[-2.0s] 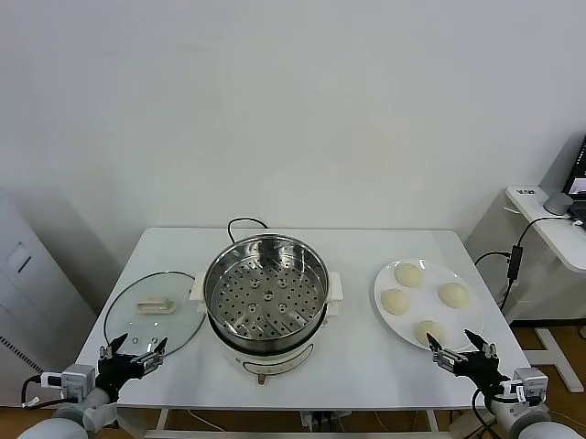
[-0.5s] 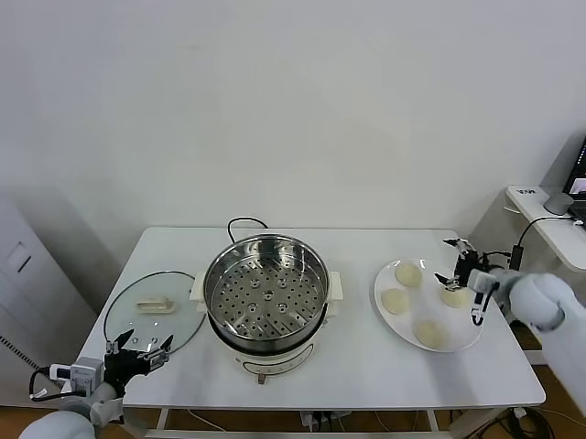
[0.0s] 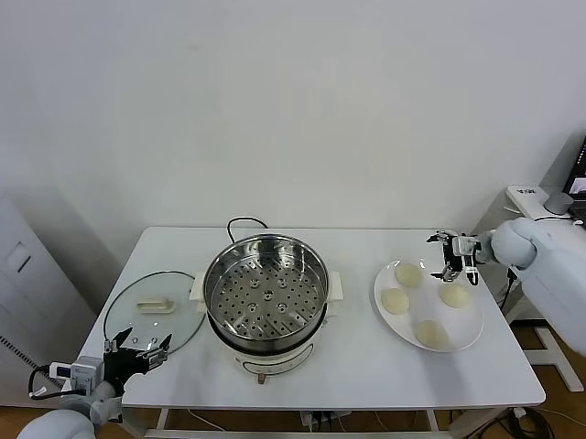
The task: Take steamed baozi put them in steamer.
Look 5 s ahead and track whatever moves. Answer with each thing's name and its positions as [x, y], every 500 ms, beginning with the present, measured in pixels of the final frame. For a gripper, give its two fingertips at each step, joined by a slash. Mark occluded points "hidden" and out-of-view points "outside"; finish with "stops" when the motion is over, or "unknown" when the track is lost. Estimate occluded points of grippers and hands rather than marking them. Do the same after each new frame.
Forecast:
white baozi: [408, 274] [408, 274] [408, 273] [407, 266] [405, 258] [371, 243] [316, 223] [280, 234] [270, 252] [269, 265] [269, 269]
robot's right gripper: [428, 247]/[432, 277] [419, 253]/[425, 281] [414, 261]/[419, 287] [411, 269]/[413, 284] [409, 254]/[412, 267] [363, 216]/[371, 229] [298, 215]/[312, 225] [268, 239]/[285, 244] [267, 256]/[283, 259] [264, 267]/[281, 269] [259, 263]/[290, 268]

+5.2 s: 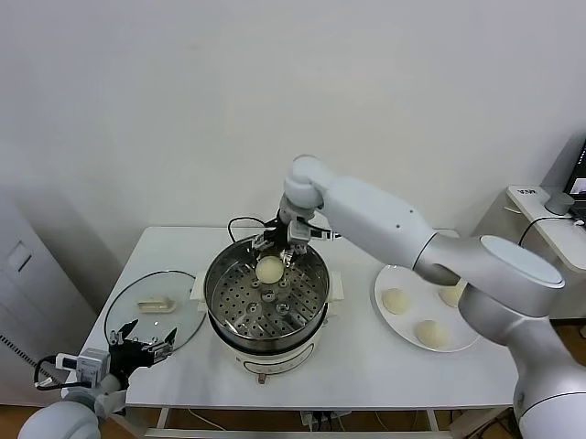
white baozi: [395, 301] [395, 301] [395, 301] [395, 301] [395, 301] [395, 301] [396, 299] [390, 280] [380, 252] [316, 244] [267, 259]
robot's right gripper: [261, 254]/[295, 261] [317, 233]/[350, 249] [379, 243]/[403, 270] [397, 266]/[414, 293] [398, 281]/[412, 309] [394, 289]/[405, 315] [397, 292]/[403, 308] [399, 273]/[406, 290] [367, 241]/[373, 259] [306, 239]/[308, 258] [266, 259]/[265, 279]

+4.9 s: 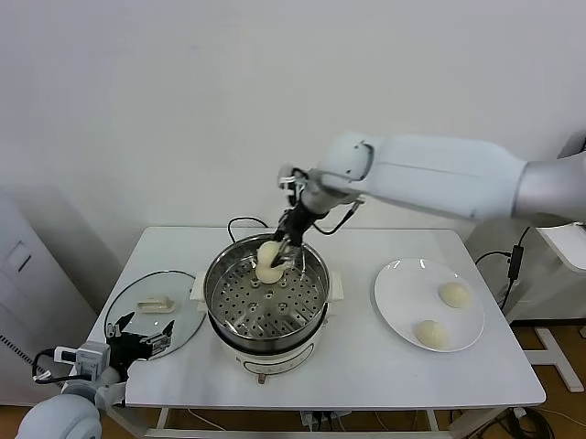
white baozi: [271, 254] [249, 280] [239, 292] stops
white baozi: [430, 333] [430, 333] [430, 333] [430, 333] [430, 333] [430, 333] [430, 333] [430, 333] [431, 333] [433, 325] [397, 276]
robot's right gripper: [272, 254]/[271, 273] [252, 276]/[250, 295] [246, 282]/[242, 305] [255, 267]/[252, 299] [346, 255]/[351, 287] [418, 274]/[429, 306] [430, 293]/[443, 323] [430, 312]/[444, 342] [431, 324]/[440, 346] [436, 319]/[444, 339] [392, 256]/[403, 276]

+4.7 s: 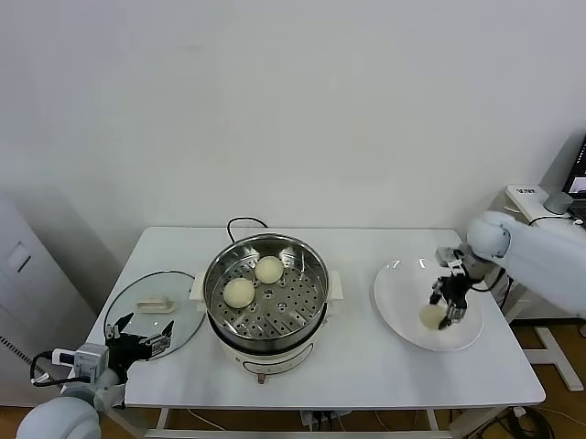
white baozi: [434, 316] [372, 249] [287, 258] [277, 293] [269, 318] [268, 320] stops
robot's right gripper: [430, 300]/[439, 319] [355, 236]/[369, 255] [270, 263]/[294, 275] [257, 305]/[283, 309] [258, 324]/[284, 323] [251, 317]/[289, 314] [300, 242]/[333, 257] [394, 227]/[418, 252] [437, 246]/[456, 273] [453, 269]/[469, 297] [455, 279]/[469, 307]

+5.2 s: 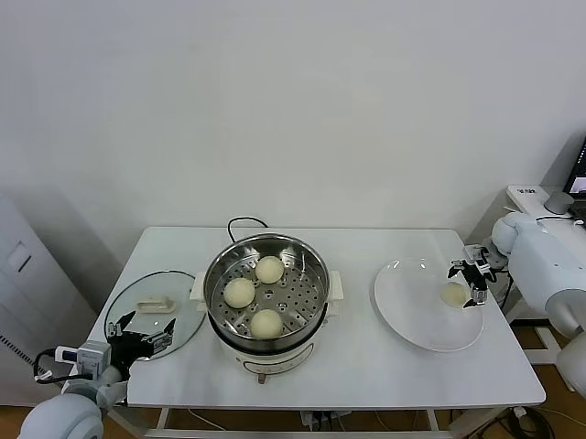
white baozi: [454, 294] [454, 294] [435, 272] [416, 250] [382, 249] [338, 262] [299, 276] [300, 290] stops
robot's left gripper: [134, 315]/[172, 321] [134, 317]/[172, 323] [131, 317]/[169, 322] [131, 314]/[169, 320] [131, 313]/[170, 319] [132, 311]/[171, 318] [131, 311]/[169, 317] [131, 313]/[170, 318] [129, 313]/[168, 319] [125, 309]/[164, 312] [122, 306]/[161, 311]
robot's right gripper: [454, 280]/[467, 308] [455, 289]/[461, 305] [458, 273]/[464, 287] [426, 240]/[432, 255] [364, 237]/[367, 254] [319, 253]/[320, 271] [304, 270]/[304, 289] [305, 281]/[305, 303] [306, 258]/[304, 291] [340, 204]/[326, 230] [375, 176]/[351, 191]

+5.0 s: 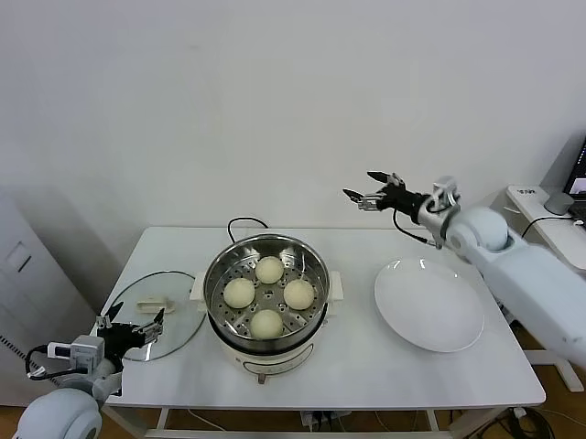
round glass lid: [156, 315] [156, 315] [156, 315] [156, 315] [156, 315] [155, 314] [153, 308] [145, 286] [137, 264] [168, 261] [205, 262]
robot's left gripper: [122, 306]/[161, 311] [113, 303]/[150, 316] [119, 297]/[144, 319] [136, 294]/[149, 316] [145, 289]/[152, 311] [150, 279]/[155, 299] [151, 283]/[153, 291] [133, 266]/[134, 268] [125, 237]/[126, 239] [163, 228]/[164, 230] [201, 231]/[201, 233]
robot's right gripper: [375, 176]/[351, 191] [430, 207]/[402, 213] [462, 248]/[432, 249] [465, 269]/[435, 269] [461, 277]/[431, 277] [461, 280]/[432, 281] [463, 279]/[433, 280] [463, 276]/[433, 278] [465, 275]/[435, 277] stops

